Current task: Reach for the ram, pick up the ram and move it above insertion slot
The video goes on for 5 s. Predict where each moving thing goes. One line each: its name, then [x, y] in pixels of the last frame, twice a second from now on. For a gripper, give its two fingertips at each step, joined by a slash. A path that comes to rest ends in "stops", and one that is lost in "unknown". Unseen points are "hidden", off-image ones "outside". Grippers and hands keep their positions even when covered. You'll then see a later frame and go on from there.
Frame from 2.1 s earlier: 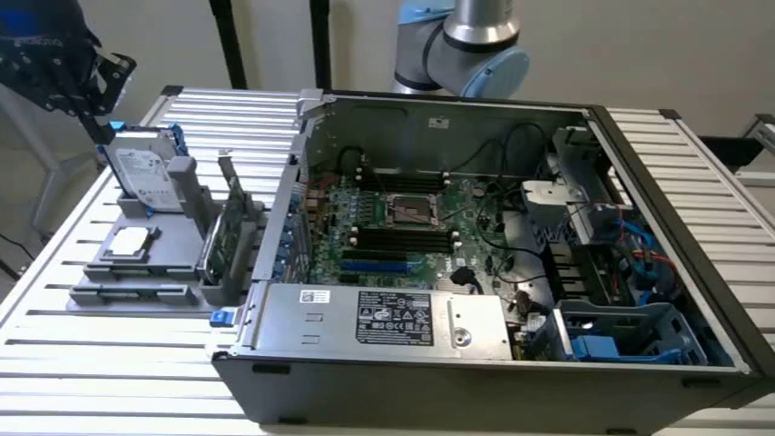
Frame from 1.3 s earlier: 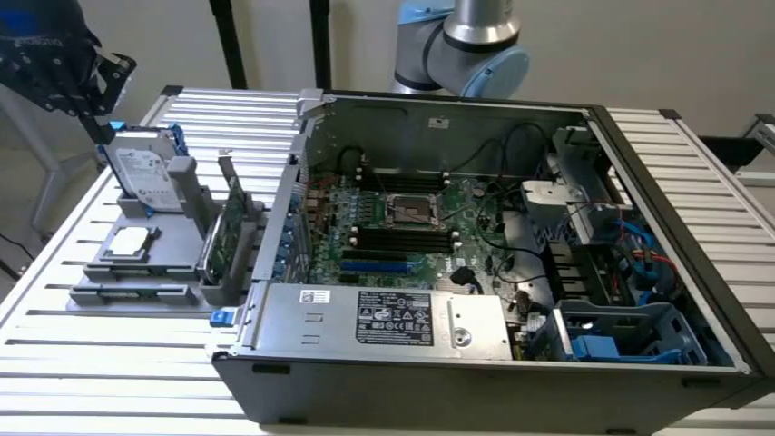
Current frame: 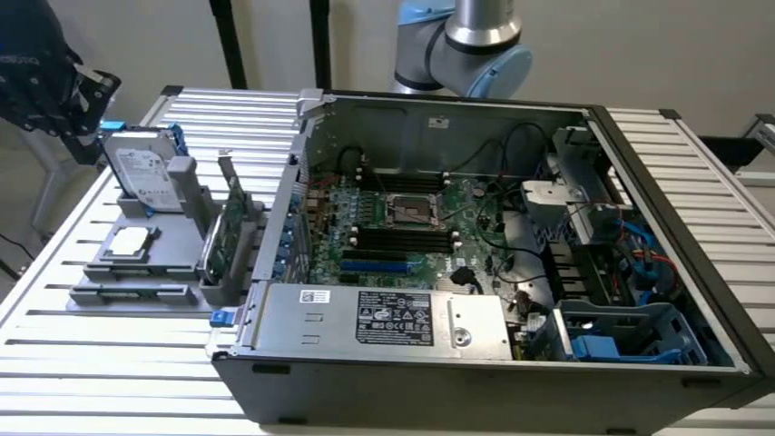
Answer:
gripper: [97, 156]/[96, 156] [87, 173]/[87, 173] [87, 182]/[86, 182] [88, 185]/[87, 185] [88, 188]/[88, 188] [89, 189]/[88, 189] stops

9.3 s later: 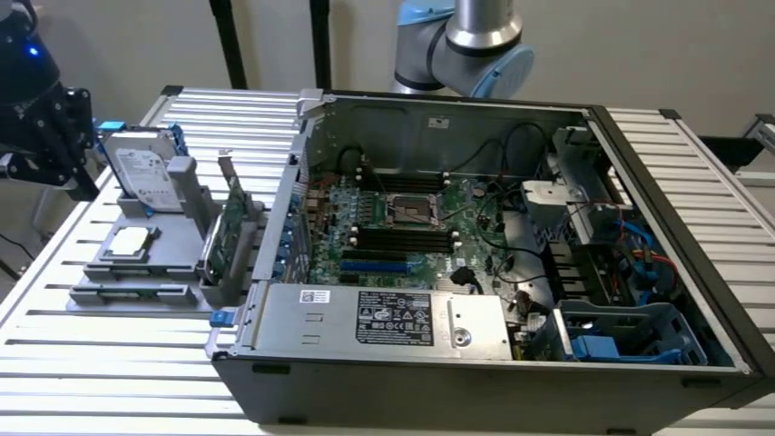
gripper: [91, 198]/[91, 198] [91, 198]/[91, 198] [94, 194]/[89, 203] [97, 194]/[86, 213] [97, 206]/[86, 226] [98, 220]/[88, 241] [109, 230]/[99, 251] [118, 237]/[108, 258] [121, 242]/[111, 263] [121, 247]/[112, 268] [119, 252]/[110, 273]

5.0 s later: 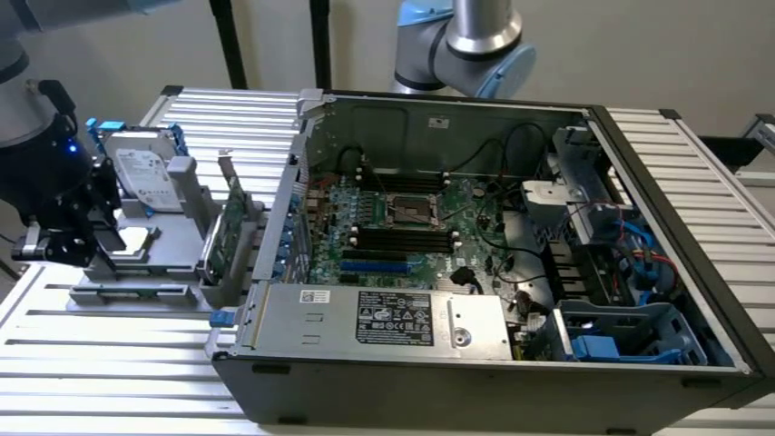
gripper: [119, 252]/[110, 273] [118, 256]/[109, 277] [121, 258]/[113, 278] [125, 261]/[117, 281] [128, 265]/[120, 285] [131, 270]/[123, 289] [134, 274]/[126, 294] [136, 278]/[129, 298] [139, 282]/[132, 301] stops

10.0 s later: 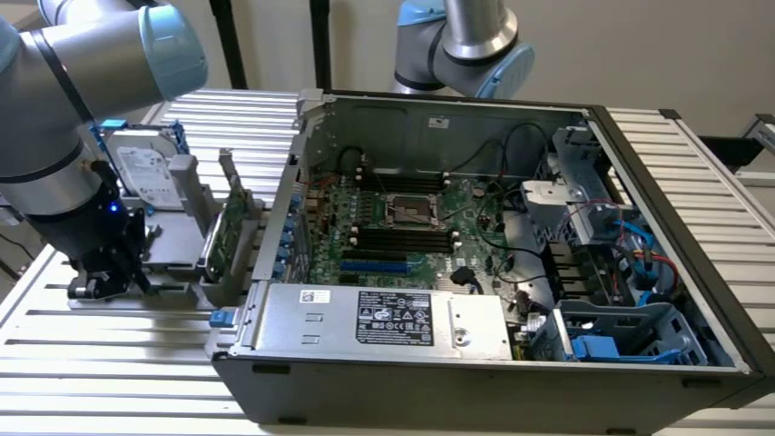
green RAM stick: [132, 291] [132, 290] [130, 287] [127, 283] [121, 272] [115, 262] [111, 251] [107, 238] [113, 225] [123, 211] [136, 196]
gripper: [140, 292]/[139, 294] [140, 292]/[139, 294] [139, 290]/[138, 292] [137, 286]/[136, 288] [131, 276]/[130, 278] [124, 264]/[123, 266] [119, 252]/[118, 255] [117, 240]/[115, 242] [124, 226]/[123, 229] [140, 213]/[139, 215] [158, 198]/[157, 200]

